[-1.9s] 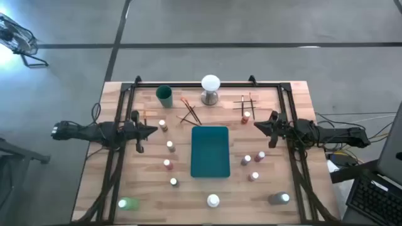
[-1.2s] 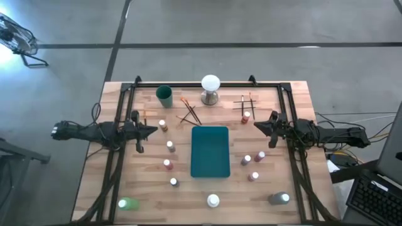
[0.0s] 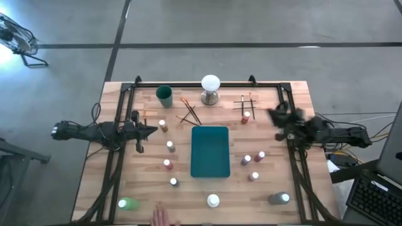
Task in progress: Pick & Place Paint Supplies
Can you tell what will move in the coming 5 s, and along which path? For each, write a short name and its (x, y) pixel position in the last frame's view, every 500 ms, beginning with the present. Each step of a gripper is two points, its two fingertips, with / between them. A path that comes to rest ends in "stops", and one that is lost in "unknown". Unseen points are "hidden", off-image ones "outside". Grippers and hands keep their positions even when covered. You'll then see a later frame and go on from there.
robot's right gripper: (270, 108)/(270, 108) (270, 99)/(270, 99) (275, 102)/(275, 102) (268, 98)/(270, 96) (264, 100)/(266, 95) (259, 103)/(261, 97) (258, 102)/(259, 98) (260, 102)/(261, 99) (257, 103)/(259, 101) (258, 103)/(261, 99) (259, 102)/(262, 98)

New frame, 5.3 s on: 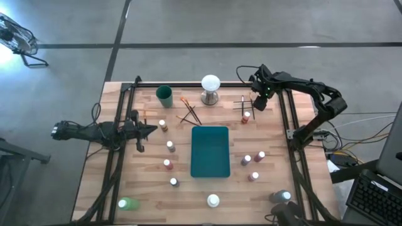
thin black paintbrush: (245, 102) (245, 102) (245, 102) (245, 102) (245, 101) (245, 98) (249, 93) (248, 85) (244, 81) (238, 84) (226, 89)
robot's left gripper: (159, 128)/(159, 128) (159, 128)/(159, 128) (159, 128)/(159, 128) (159, 128)/(159, 128) (159, 128)/(159, 128) (159, 128)/(159, 128) (159, 128)/(159, 128) (159, 128)/(159, 128) (158, 127)/(158, 127) (155, 118)/(155, 119) (152, 112)/(152, 113)
robot's right gripper: (259, 101)/(262, 96) (258, 102)/(261, 98) (258, 104)/(260, 99) (257, 103)/(259, 98) (257, 102)/(258, 100) (258, 101)/(258, 101) (258, 100)/(258, 100) (258, 91)/(258, 91) (256, 90)/(256, 90) (247, 94)/(247, 94) (238, 86)/(238, 86)

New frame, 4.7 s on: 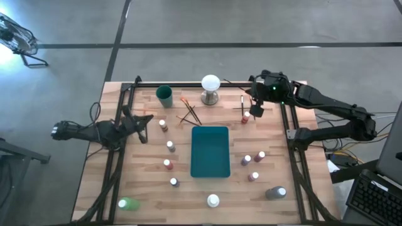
thin black paintbrush: (235, 85) (219, 91) (206, 103) (198, 113) (197, 115) (197, 117) (198, 117) stops
robot's left gripper: (155, 117)/(155, 117) (151, 114)/(151, 115) (153, 120)/(152, 123) (163, 125)/(163, 129) (178, 124)/(179, 127) (179, 112)/(177, 113) (187, 116)/(185, 115) (191, 121)/(190, 120) (194, 123)/(194, 122) (199, 121)/(198, 121) (200, 122)/(200, 122)
robot's right gripper: (245, 91)/(245, 91) (231, 87)/(231, 87) (222, 94)/(222, 94) (212, 99)/(212, 99) (210, 101)/(210, 101) (212, 103)/(212, 103) stops

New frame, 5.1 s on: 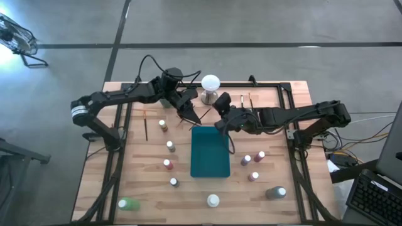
thin black paintbrush: (200, 119) (197, 123) (200, 120) (201, 121) (201, 121) (202, 121) (202, 120) (197, 111) (179, 93) (166, 87) (160, 88)
robot's left gripper: (200, 122)/(200, 122) (201, 121)/(201, 121) (202, 121)/(202, 120) (203, 117)/(204, 116) (204, 116)/(204, 116) (204, 116)/(204, 116) (205, 113)/(205, 113) (198, 100)/(198, 100) (177, 82)/(177, 82) (163, 78)/(163, 78) (160, 81)/(160, 81)
robot's right gripper: (213, 105)/(213, 105) (209, 107)/(209, 107) (206, 107)/(206, 107) (205, 109)/(205, 109) (205, 109)/(205, 109) (205, 109)/(205, 109) (212, 105)/(211, 100) (233, 94)/(237, 86) (250, 87)/(254, 83) (256, 83)/(259, 80) (258, 78)/(262, 75)

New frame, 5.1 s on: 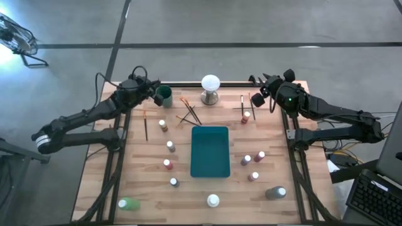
robot's left gripper: (159, 81)/(159, 81) (160, 84)/(160, 84) (162, 87)/(162, 87) (164, 88)/(164, 88) (163, 90)/(163, 90) (162, 91)/(162, 91) (162, 90)/(163, 91) (162, 86)/(164, 88) (167, 83)/(169, 87) (165, 84)/(166, 87) (166, 87)/(167, 91)
robot's right gripper: (258, 78)/(262, 75) (257, 79)/(263, 75) (256, 80)/(261, 76) (256, 80)/(260, 77) (256, 80)/(260, 76) (255, 80)/(261, 76) (255, 81)/(262, 76) (256, 80)/(261, 76) (255, 82)/(258, 79) (264, 86)/(267, 83) (259, 99)/(260, 94)

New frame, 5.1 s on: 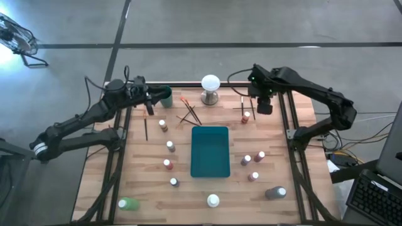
long thin black paintbrush: (247, 108) (247, 108) (247, 108) (247, 108) (247, 108) (247, 108) (247, 108) (247, 108) (247, 106) (246, 95) (246, 83)
robot's right gripper: (259, 101)/(259, 96) (261, 102)/(262, 97) (260, 107)/(260, 100) (258, 108)/(259, 103) (255, 111)/(256, 105) (257, 109)/(258, 103) (256, 109)/(257, 105) (256, 111)/(257, 107) (256, 110)/(257, 108) (257, 107)/(257, 107) (260, 88)/(260, 88)

